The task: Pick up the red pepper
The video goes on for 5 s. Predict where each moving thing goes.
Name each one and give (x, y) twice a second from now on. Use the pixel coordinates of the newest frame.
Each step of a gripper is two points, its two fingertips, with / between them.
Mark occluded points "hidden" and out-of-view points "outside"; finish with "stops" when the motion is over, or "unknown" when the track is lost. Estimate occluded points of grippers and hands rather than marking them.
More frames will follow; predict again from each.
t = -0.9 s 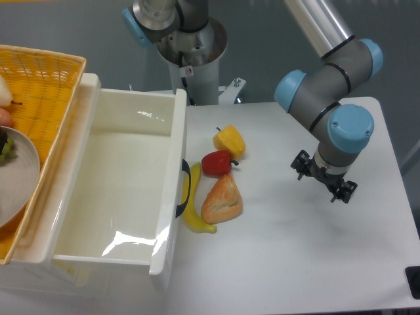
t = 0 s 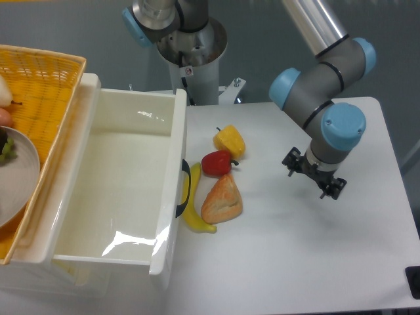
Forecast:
gripper: (323, 196)/(294, 176) (307, 179)/(279, 159) (267, 178)/(242, 155) (249, 175)/(228, 151) (238, 170)/(225, 142) (232, 170)/(219, 142) (228, 170)/(215, 142) (223, 169)/(212, 142) (225, 171)/(213, 144) (225, 174)/(213, 148) (224, 173)/(214, 149)

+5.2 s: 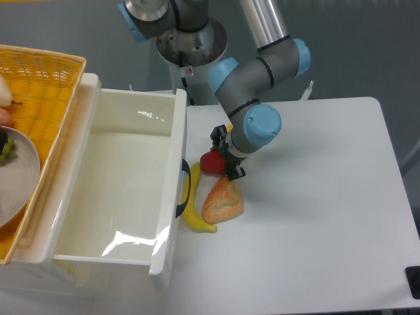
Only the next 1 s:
red pepper: (215, 163) (222, 163) (240, 161)
gripper: (222, 171)/(214, 152) (227, 166)/(222, 156) (242, 164)/(238, 157)

